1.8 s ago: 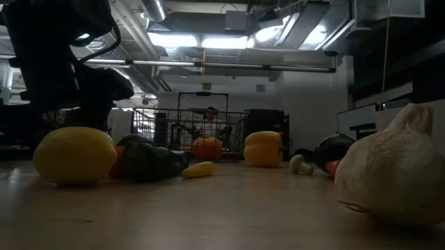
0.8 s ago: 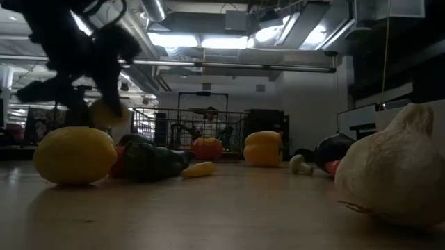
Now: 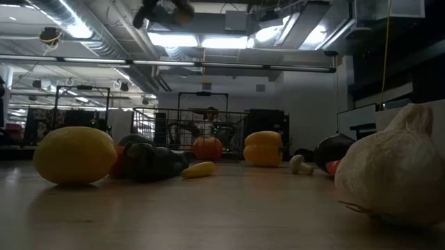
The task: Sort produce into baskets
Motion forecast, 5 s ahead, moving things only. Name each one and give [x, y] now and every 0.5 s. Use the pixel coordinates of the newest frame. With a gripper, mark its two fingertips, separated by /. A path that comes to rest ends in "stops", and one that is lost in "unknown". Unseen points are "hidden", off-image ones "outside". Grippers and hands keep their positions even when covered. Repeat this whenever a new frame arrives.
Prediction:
yellow lemon: [183, 15] [193, 90] [190, 114] [187, 133] [187, 135] [187, 134] [187, 134] [186, 135] [184, 139] [178, 148] [176, 148]
robot's left gripper: [185, 29]/[194, 19] [190, 100]/[200, 96] [181, 139]/[191, 138] [179, 141]/[188, 141] [179, 141]/[187, 141] [180, 141]/[187, 142] [180, 141]/[186, 142] [179, 141]/[185, 142] [177, 141]/[186, 143] [179, 138]/[188, 140] [188, 113]/[198, 111]

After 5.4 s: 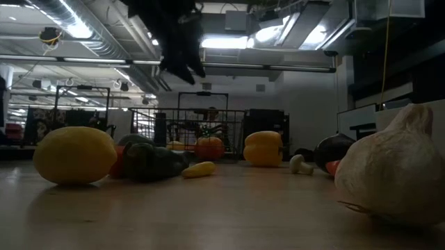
robot's left gripper: [195, 83]/[204, 76] [188, 58]/[194, 45] [175, 64]/[176, 46] [174, 64]/[174, 45] [174, 63]/[174, 45] [181, 53]/[178, 35] stops
robot's right gripper: outside [426, 70]/[437, 83] [418, 70]/[430, 83] [410, 72]/[418, 83] [409, 71]/[418, 83] [418, 68]/[418, 84] [402, 55]/[403, 80] [299, 73]/[321, 90] [265, 98]/[279, 104] [264, 129]/[275, 129] [257, 144]/[269, 142]

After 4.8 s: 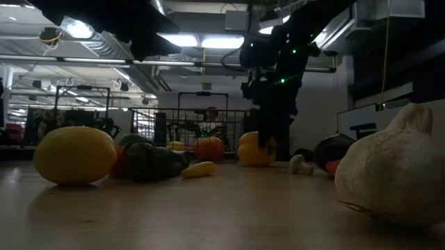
yellow bell pepper: [257, 149] [253, 149] [253, 149] [266, 130] [310, 95] [375, 68] [425, 73] [432, 94] [430, 106] [427, 112] [426, 126]
robot's right gripper: [260, 141]/[271, 140] [246, 141]/[261, 141] [246, 144]/[258, 144] [267, 127]/[277, 129] [296, 75]/[302, 87] [397, 53]/[385, 72] outside/[442, 74] outside/[439, 96] outside/[439, 104] outside/[437, 104] outside/[439, 105]

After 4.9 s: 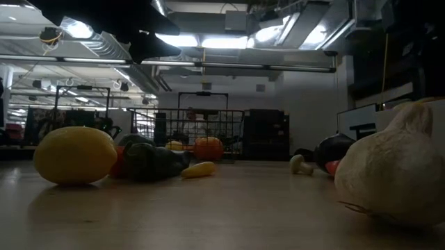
dark avocado: [136, 151] [136, 151] [136, 151] [136, 151] [136, 151] [136, 151] [133, 150] [133, 143] [143, 127] [168, 99] [187, 83]
robot's left gripper: [181, 53]/[180, 34] [181, 52]/[181, 31] [156, 58]/[163, 34] [124, 84]/[147, 64] [109, 121]/[143, 108] [115, 147]/[152, 135] [114, 164]/[151, 155] [121, 167]/[144, 161] [146, 128]/[166, 117] [195, 72]/[205, 58] [189, 93]/[197, 89]
robot's right gripper: outside/[440, 105] outside/[440, 105] outside/[426, 68] [419, 23]/[389, 44] [406, 10]/[380, 38] outside/[368, 27] outside/[362, 24] outside/[362, 24] outside/[362, 24] outside/[360, 21] outside/[351, 17]

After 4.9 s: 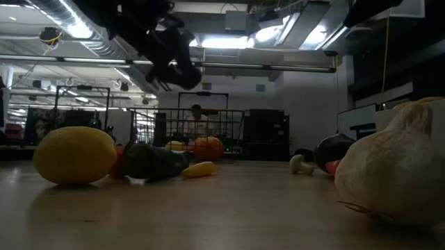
dark avocado: [187, 76] [187, 108] [189, 119] [191, 118] [190, 123] [188, 132] [187, 141] [187, 146] [185, 147] stops
robot's left gripper: [190, 87]/[199, 81] [186, 120]/[194, 120] [189, 126]/[197, 126] [191, 123]/[200, 123] [191, 123]/[200, 123] [192, 122]/[201, 122] [190, 124]/[200, 124] [188, 125]/[201, 125] [195, 110]/[208, 106] [201, 80]/[214, 68] [214, 69]/[222, 51]
robot's right gripper: outside/[352, 17] outside/[348, 13] outside/[344, 11] outside/[344, 11] outside/[344, 11] outside/[344, 11] outside/[344, 11] outside/[344, 11] outside/[331, 14] [312, 32]/[324, 49] [336, 45]/[335, 59]

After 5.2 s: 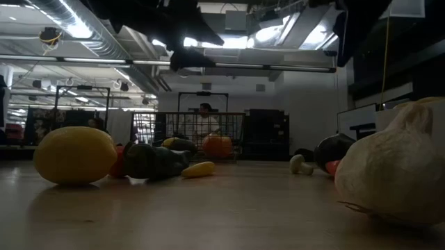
dark purple eggplant: [339, 154] [339, 154] [339, 154] [339, 154] [339, 154] [339, 154] [339, 154] [339, 154] [338, 152] [336, 130] [342, 60]
robot's right gripper: [349, 50]/[344, 62] [333, 50]/[330, 58] [330, 40]/[325, 56] [341, 61]/[336, 73] [339, 103]/[336, 112] [330, 111]/[329, 118] [341, 142]/[338, 142] [336, 153]/[333, 150] [335, 152]/[333, 150] [323, 127]/[322, 129] [329, 41]/[323, 59]

